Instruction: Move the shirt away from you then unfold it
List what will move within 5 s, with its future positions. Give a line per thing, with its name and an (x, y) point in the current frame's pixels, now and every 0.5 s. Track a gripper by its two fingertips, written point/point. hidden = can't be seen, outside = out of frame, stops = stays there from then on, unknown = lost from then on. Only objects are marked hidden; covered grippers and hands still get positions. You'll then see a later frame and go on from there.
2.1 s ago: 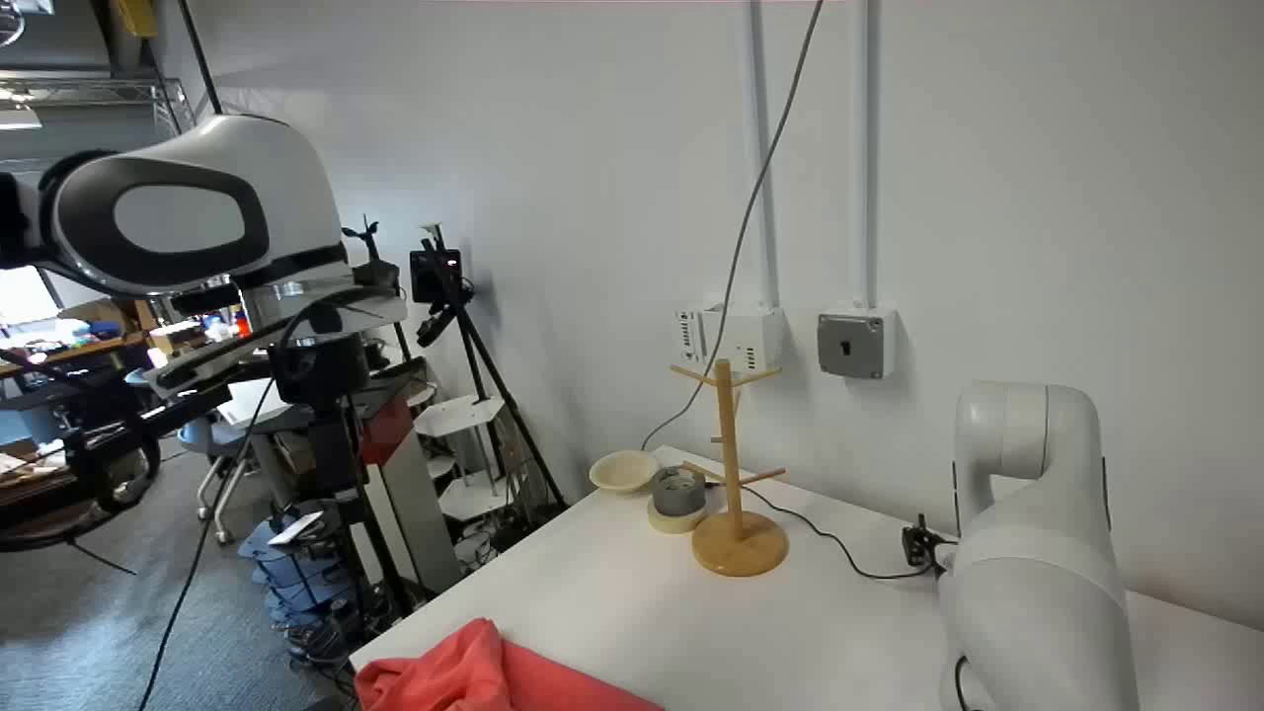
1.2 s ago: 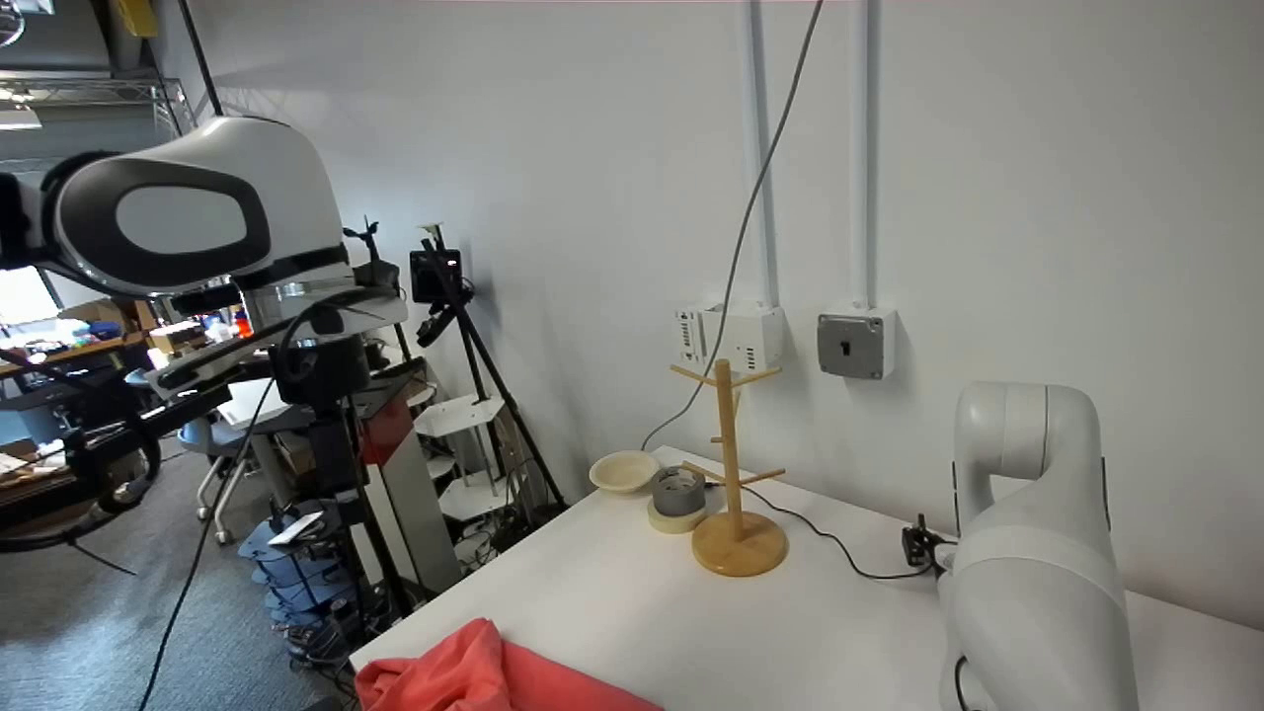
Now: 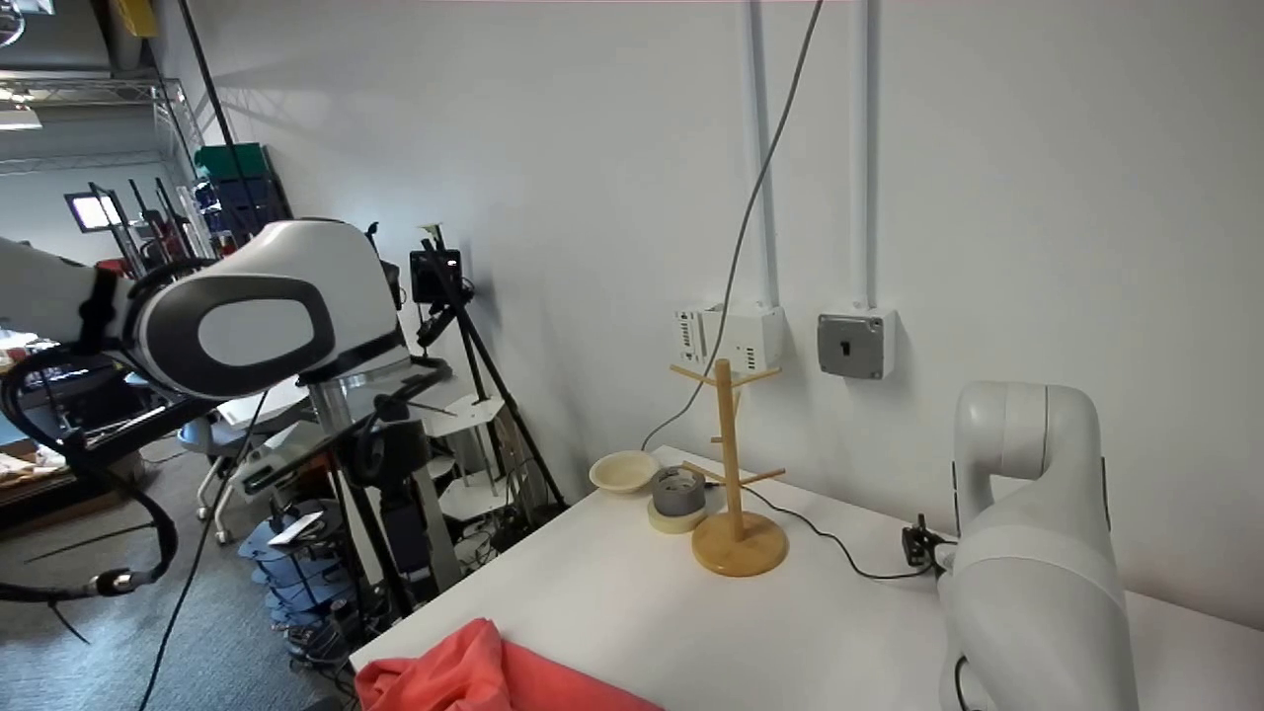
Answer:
red shirt: (494, 685) (494, 685) (494, 685) (494, 685) (494, 685) (494, 685) (494, 685) (509, 687) (540, 681) (571, 672) (573, 671)
gripper: (427, 593)/(423, 553) (462, 628)/(452, 583) (460, 651)/(450, 604) (496, 700)/(469, 652) (514, 707)/(482, 661) (522, 709)/(488, 667) outside/(494, 709) outside/(523, 699) (614, 693)/(577, 655) (651, 659)/(613, 625) (643, 656)/(604, 624)

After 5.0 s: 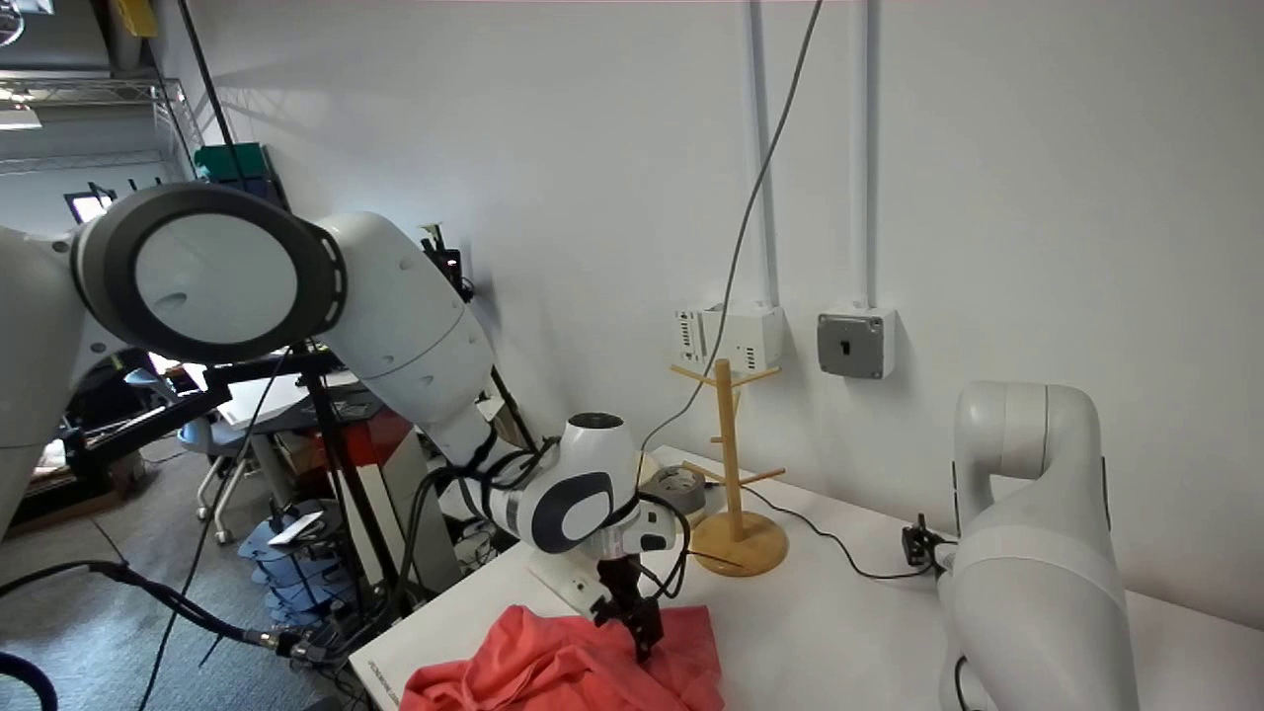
red shirt: (573, 671) (573, 671) (574, 671) (590, 667) (615, 655) (617, 655) (618, 654) (618, 654) (618, 654) (617, 650) (614, 640)
gripper: (643, 656)/(604, 624) (578, 666)/(537, 636) (541, 706)/(497, 675) (562, 699)/(520, 668) (608, 662)/(567, 634) (604, 668)/(564, 638) (570, 679)/(530, 647) (539, 667)/(513, 644) (526, 648)/(523, 645) (540, 596)/(538, 595) (550, 513)/(549, 513)

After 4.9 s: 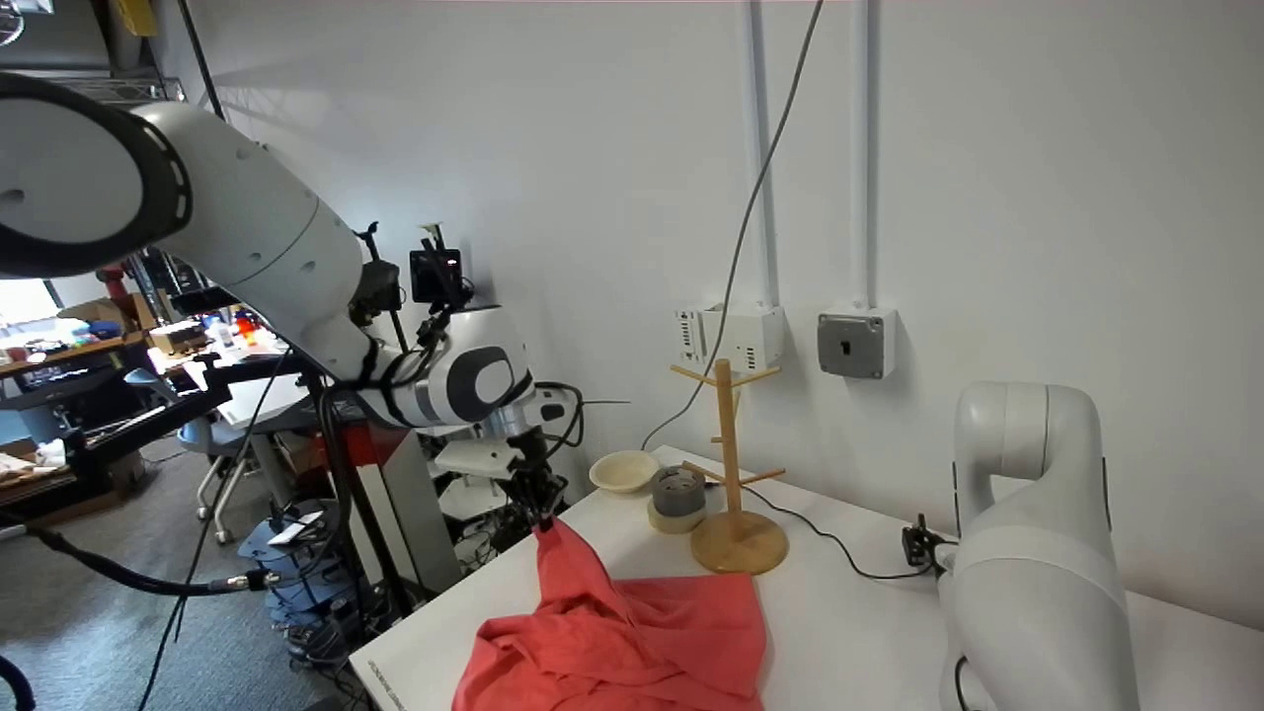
gripper: (547, 529)/(546, 528) (566, 493)/(564, 493) (579, 485)/(575, 485) (599, 479)/(573, 483) (602, 507)/(564, 509) (632, 503)/(590, 501) (643, 538)/(602, 521) (646, 607)/(610, 570) (667, 616)/(635, 573) (679, 625)/(649, 580) (690, 642)/(666, 604)

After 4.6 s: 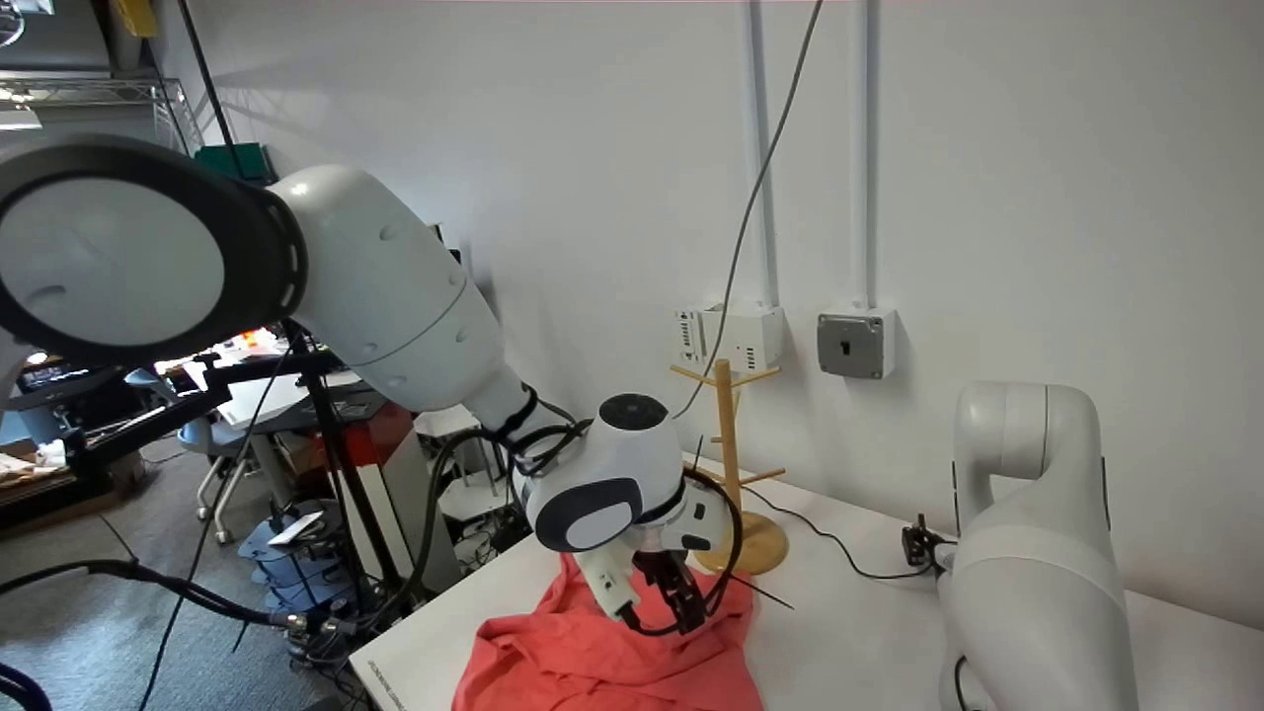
gripper: (684, 629)/(654, 584) (690, 643)/(667, 608) (680, 634)/(674, 624) (670, 614)/(669, 612) (649, 534)/(648, 533) (687, 463)/(686, 462) (713, 454)/(711, 453) (721, 465)/(699, 449) (694, 497)/(662, 470) (657, 538)/(627, 506) (651, 590)/(624, 551)

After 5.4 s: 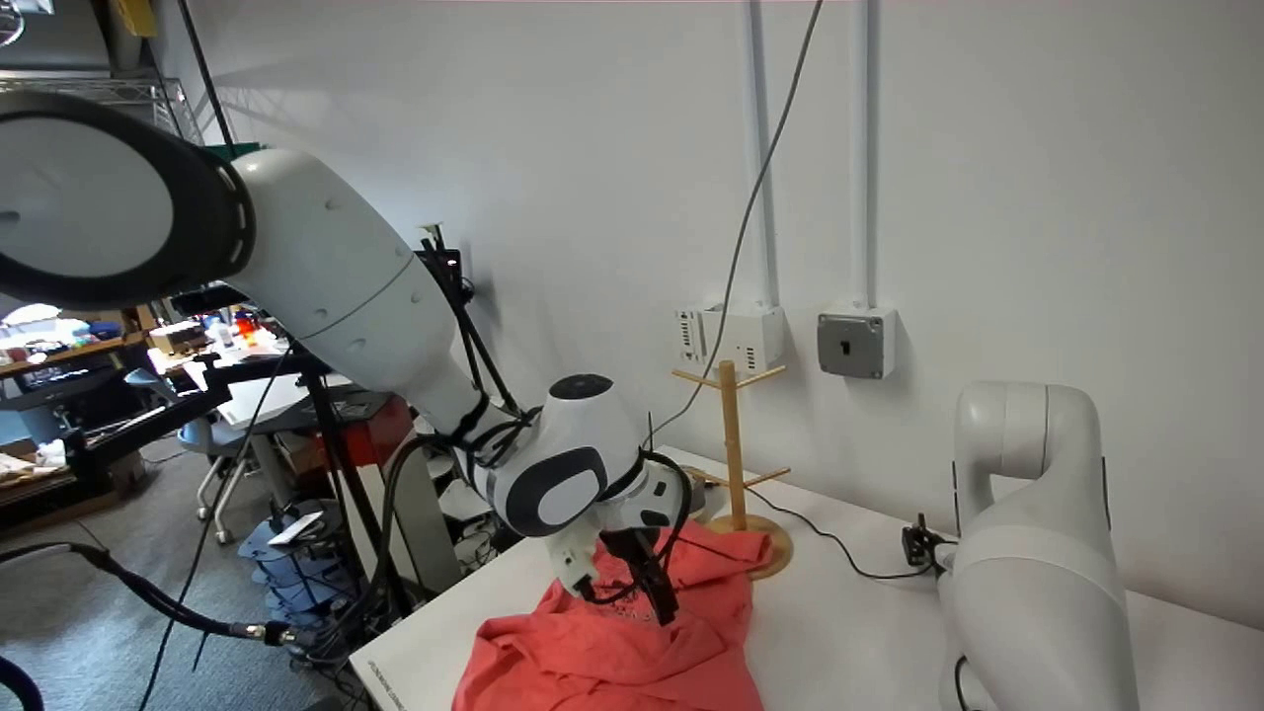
gripper: (666, 620)/(641, 579) (688, 643)/(664, 602) (694, 652)/(672, 616) (690, 650)/(683, 639) (684, 637)/(683, 635) (653, 588)/(652, 586) (558, 555)/(557, 553) (469, 536)/(467, 535) (404, 528)/(402, 527) (404, 536)/(392, 527) (433, 547)/(401, 522)

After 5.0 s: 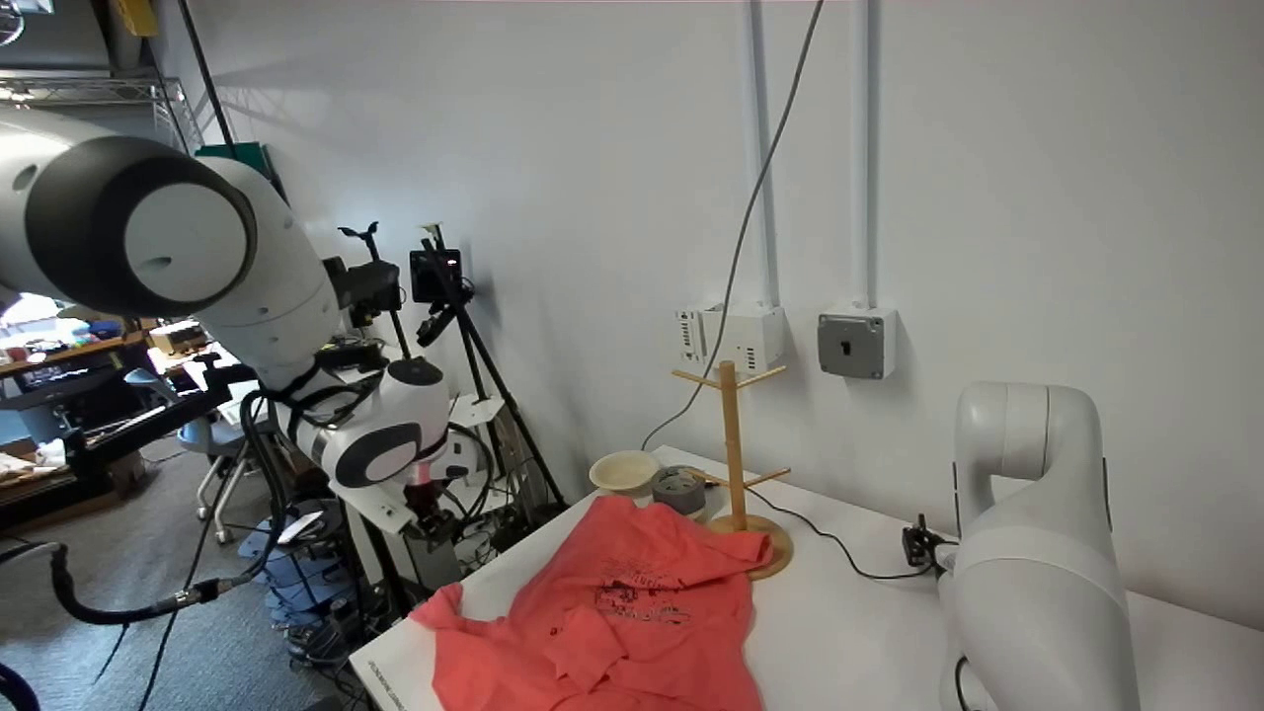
gripper: (433, 547)/(401, 522) (493, 586)/(458, 561) (556, 610)/(522, 591) (574, 625)/(555, 616) (597, 632)/(571, 619) (604, 628)/(575, 614) (596, 621)/(592, 618) (616, 621)/(615, 620) (681, 624)/(679, 624) (763, 584)/(761, 585) (818, 534)/(817, 535)

